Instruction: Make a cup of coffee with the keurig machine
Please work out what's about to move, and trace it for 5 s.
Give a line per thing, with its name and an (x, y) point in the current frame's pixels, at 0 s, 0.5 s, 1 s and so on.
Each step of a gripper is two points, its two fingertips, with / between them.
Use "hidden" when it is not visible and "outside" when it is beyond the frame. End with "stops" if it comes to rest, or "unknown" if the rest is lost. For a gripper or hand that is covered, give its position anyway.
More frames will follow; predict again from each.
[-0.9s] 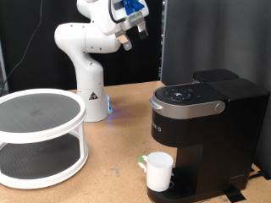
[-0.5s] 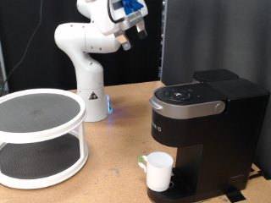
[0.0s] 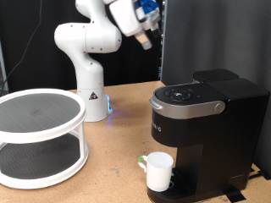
gripper: (134, 48)/(145, 39) (160, 45)/(165, 37) (173, 50)/(173, 41) (182, 44)/(176, 38) (185, 41)/(174, 35) (186, 44)/(171, 37) (187, 45)/(171, 39) (188, 58)/(173, 50) (187, 70)/(172, 61) (183, 77)/(174, 70) (177, 81)/(176, 80)

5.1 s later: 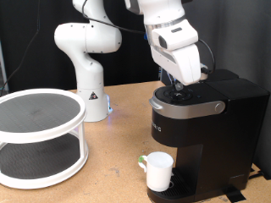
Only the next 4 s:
gripper: (177, 83)/(177, 82) (177, 89)/(177, 89) (175, 93)/(175, 93) (175, 94)/(175, 94) (174, 94)/(174, 94) (174, 94)/(174, 94) (174, 94)/(174, 94) (173, 94)/(173, 94) (172, 94)/(172, 94)

